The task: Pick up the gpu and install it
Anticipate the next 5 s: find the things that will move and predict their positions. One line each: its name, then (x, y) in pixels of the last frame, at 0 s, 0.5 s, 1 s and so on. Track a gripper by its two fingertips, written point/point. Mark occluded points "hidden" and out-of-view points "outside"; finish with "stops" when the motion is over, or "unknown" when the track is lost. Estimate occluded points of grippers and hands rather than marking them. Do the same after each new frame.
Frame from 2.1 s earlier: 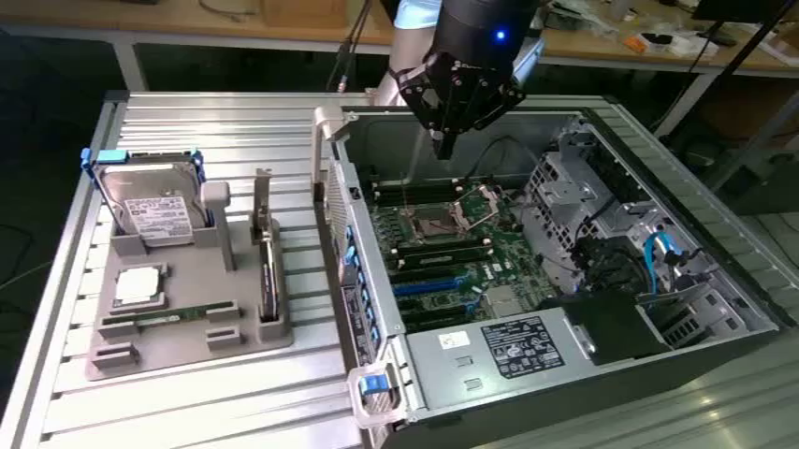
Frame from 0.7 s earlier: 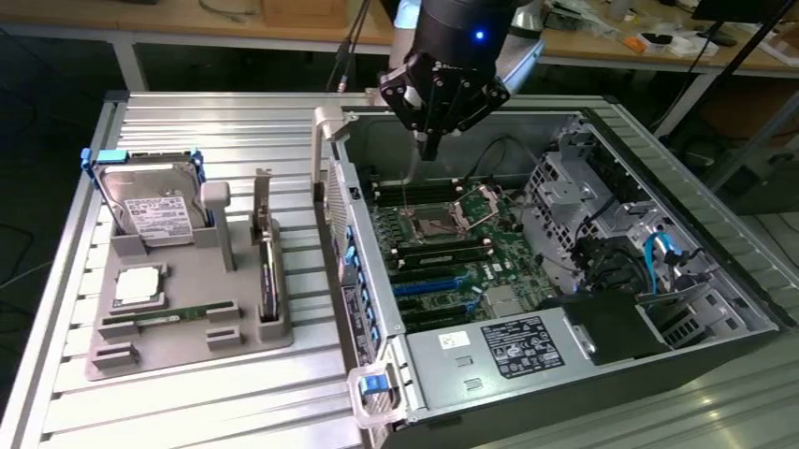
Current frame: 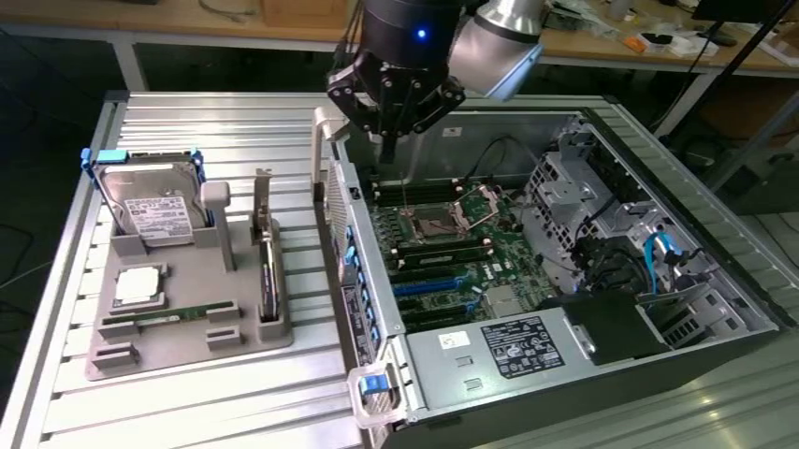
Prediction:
black two-finger gripper: (383, 162)/(390, 163) (360, 164)/(366, 165) (332, 167)/(339, 167) (298, 168)/(306, 168) (262, 171)/(270, 171) (245, 172)/(254, 172) stops

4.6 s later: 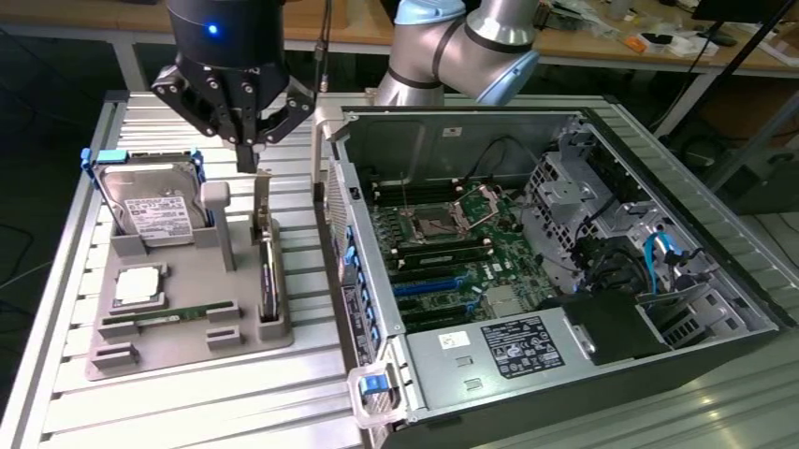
black two-finger gripper: (243, 172)/(252, 172) (243, 173)/(252, 172) (243, 173)/(252, 172) (243, 172)/(252, 172) (242, 173)/(251, 173) (241, 173)/(252, 173) (231, 173)/(261, 171) (209, 171)/(283, 167) (206, 179)/(288, 174) (208, 190)/(289, 184) (212, 201)/(292, 195)

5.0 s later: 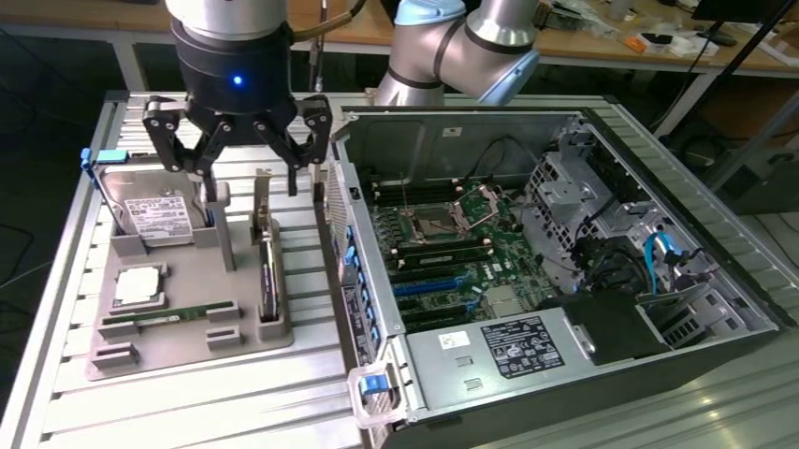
black two-finger gripper: (212, 201)/(292, 195) (223, 210)/(300, 204) (226, 219)/(303, 213) (228, 227)/(303, 221) (229, 234)/(303, 228) (230, 242)/(303, 235) (232, 250)/(303, 243) (233, 257)/(303, 250) (235, 264)/(303, 257) (236, 270)/(303, 262) (236, 275)/(303, 268)

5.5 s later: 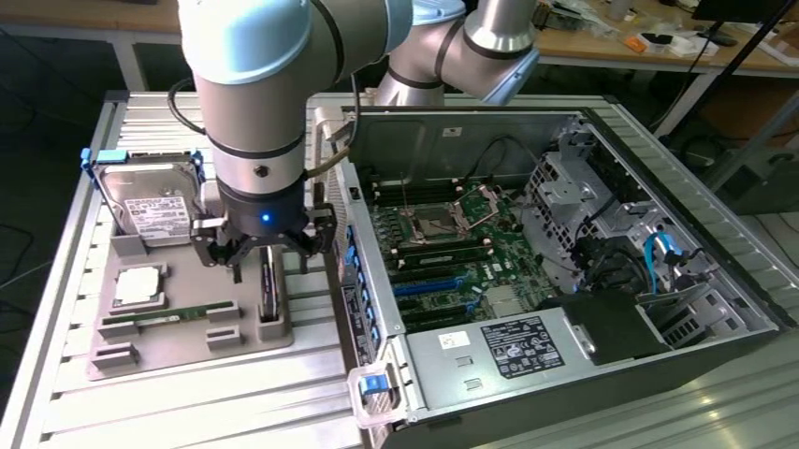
black two-finger gripper: (237, 281)/(303, 273) (238, 282)/(303, 274) (240, 279)/(303, 271) (240, 277)/(303, 269) (239, 274)/(303, 267) (238, 273)/(303, 265) (238, 271)/(302, 263) (235, 269)/(300, 262) (234, 270)/(296, 263) (240, 271)/(291, 265) (251, 271)/(280, 267)

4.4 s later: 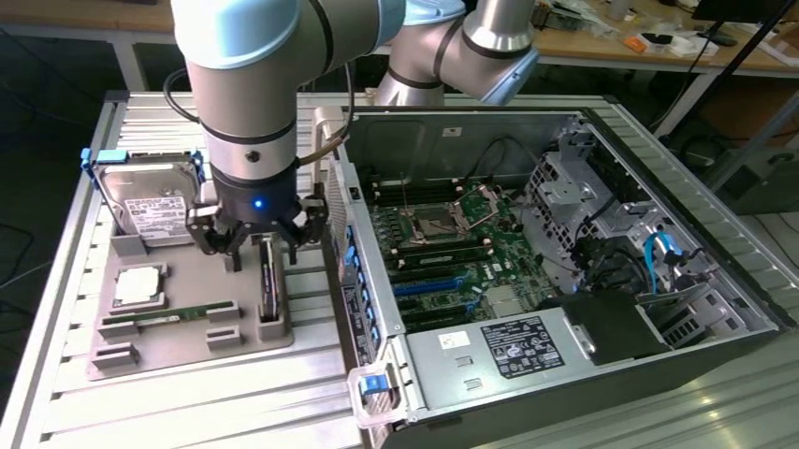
graphics card with metal bracket: (267, 266) (267, 266) (267, 266) (267, 266) (267, 266) (267, 266) (267, 263) (267, 259) (266, 254) (265, 249) (264, 243)
black two-finger gripper: (237, 271)/(293, 264) (249, 271)/(282, 267) (256, 271)/(276, 268) (256, 271)/(276, 268) (256, 271)/(276, 268) (256, 271)/(276, 268) (256, 268)/(276, 265) (256, 263)/(276, 261) (254, 258)/(275, 255) (253, 253)/(275, 251) (253, 246)/(275, 244)

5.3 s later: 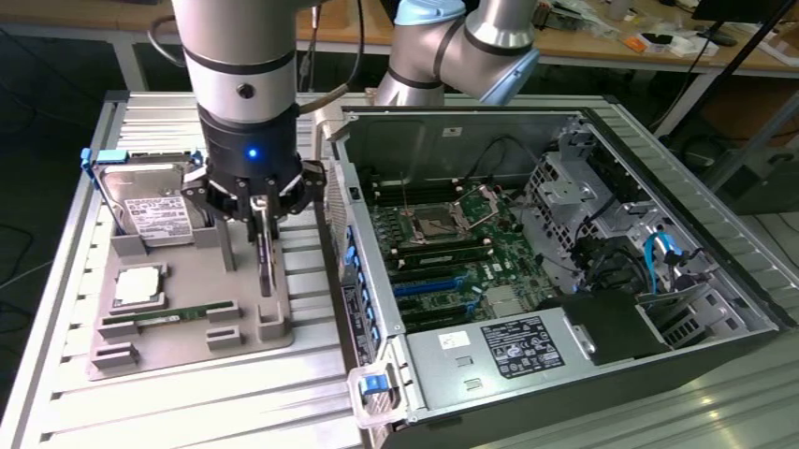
graphics card with metal bracket: (263, 239) (263, 234) (263, 228) (261, 220) (261, 210) (259, 200) (258, 185) (264, 177) (273, 171) (284, 166) (303, 166)
black two-finger gripper: (252, 242)/(275, 239) (251, 236)/(274, 233) (250, 229)/(273, 226) (249, 220)/(273, 218) (247, 210)/(272, 208) (246, 199)/(272, 196) (244, 182)/(270, 179) (250, 173)/(276, 171) (257, 167)/(284, 165) (268, 162)/(296, 160) (288, 161)/(315, 160)

